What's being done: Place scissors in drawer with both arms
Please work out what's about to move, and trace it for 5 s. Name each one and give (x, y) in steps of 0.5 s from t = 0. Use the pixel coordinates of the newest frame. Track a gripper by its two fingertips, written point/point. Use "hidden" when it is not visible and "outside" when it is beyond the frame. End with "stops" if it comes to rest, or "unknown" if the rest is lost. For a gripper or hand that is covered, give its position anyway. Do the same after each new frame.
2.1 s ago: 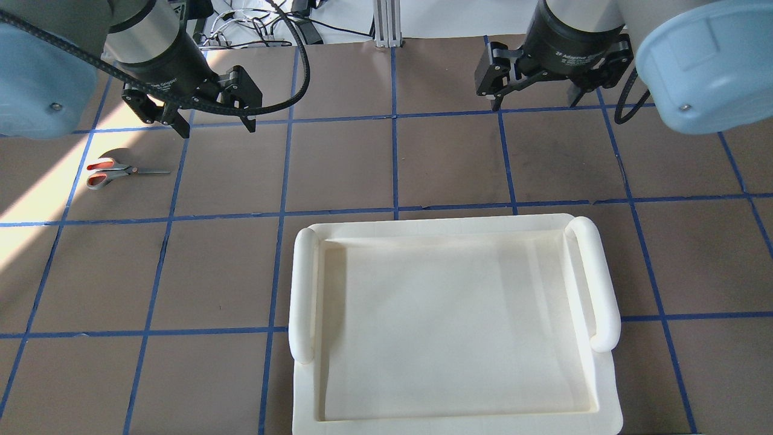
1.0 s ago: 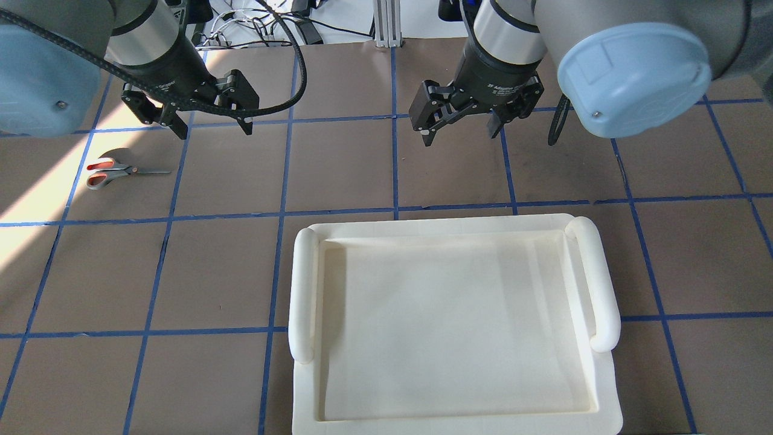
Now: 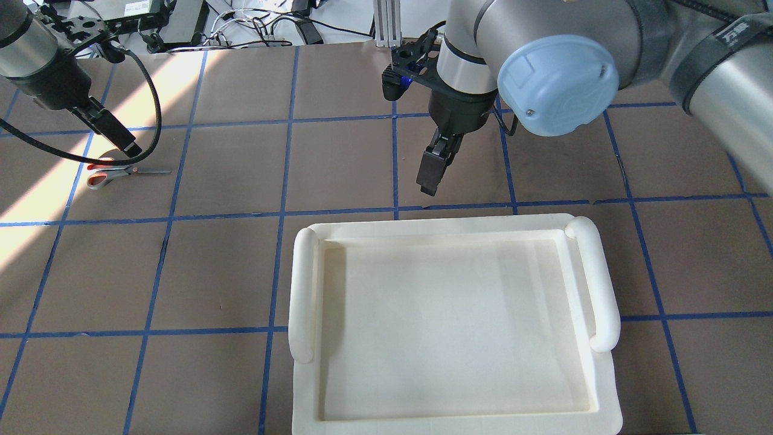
orange-handled scissors: (121, 173) (121, 173) (121, 173) (121, 173) (121, 173) (121, 173) (121, 173) (121, 173) (115, 167) (117, 157) (135, 145)
wooden drawer with white handle: hidden hidden hidden hidden hidden hidden hidden hidden hidden (428, 267) (428, 247)
robot's left gripper: (105, 129)/(137, 154) (97, 136)/(108, 169) (95, 141)/(95, 177) (113, 153)/(107, 187) (126, 157)/(118, 189) (132, 158)/(124, 190) (130, 158)/(123, 188) (130, 161)/(125, 181) (125, 158)/(121, 172) (128, 151)/(124, 166) (149, 140)/(147, 154)
robot's right gripper: (429, 191)/(451, 152) (439, 202)/(443, 166) (442, 212)/(435, 180) (431, 222)/(426, 195) (429, 232)/(423, 205) (433, 238)/(427, 212) (435, 244)/(429, 218) (435, 246)/(428, 220) (432, 240)/(426, 216) (429, 217)/(426, 203) (429, 192)/(426, 178)

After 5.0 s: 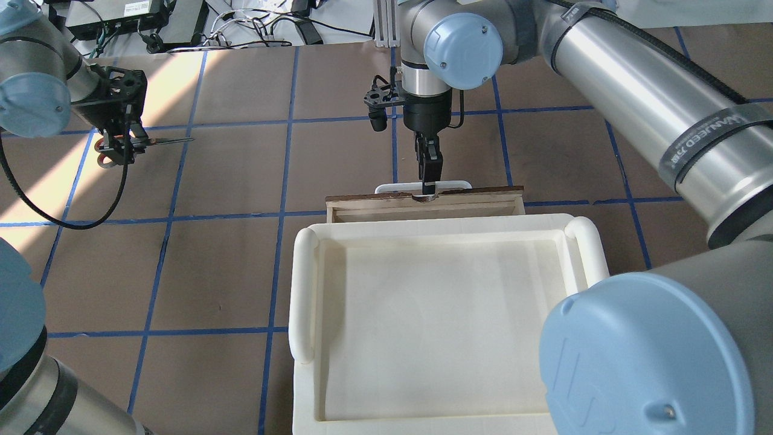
orange-handled scissors: (135, 145) (168, 135) (191, 132) (197, 132) (213, 133) (248, 140) (311, 161) (356, 183) (370, 197) (384, 210) (387, 216)
wooden drawer with white handle: (428, 247) (424, 231) (423, 225) stops
robot's left gripper: (149, 140)/(147, 154) (182, 129)/(180, 144) (204, 127)/(203, 143) (207, 128)/(205, 145) (225, 128)/(223, 146) (258, 134)/(258, 152) (323, 155)/(325, 173) (368, 181)/(370, 200) (386, 201)/(388, 220) (392, 209)/(392, 228) (393, 216)/(393, 234)
robot's right gripper: (429, 192)/(426, 178) (426, 174)/(422, 160) (424, 165)/(420, 149) (425, 159)/(421, 142) (436, 141)/(433, 117) (488, 118)/(497, 83) (514, 130)/(552, 104) (525, 127)/(585, 118) (543, 143)/(612, 139) (542, 155)/(612, 152) (541, 155)/(610, 152)

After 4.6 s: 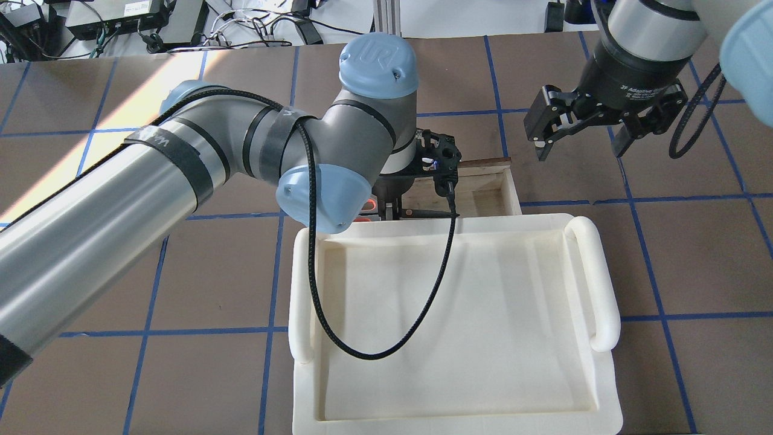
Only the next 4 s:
robot's left gripper: (392, 210)/(393, 229) (393, 216)/(393, 235) (395, 208)/(395, 236) (394, 181)/(400, 226) (380, 150)/(411, 193) (314, 130)/(365, 156) (222, 115)/(279, 120) (159, 110)/(216, 107) (156, 111)/(215, 108)
robot's right gripper: (542, 155)/(612, 152) (541, 155)/(610, 152) (540, 153)/(609, 150) (540, 153)/(609, 149) (540, 151)/(609, 148) (539, 149)/(608, 146) (538, 140)/(607, 137) (537, 134)/(605, 131) (537, 134)/(605, 131)

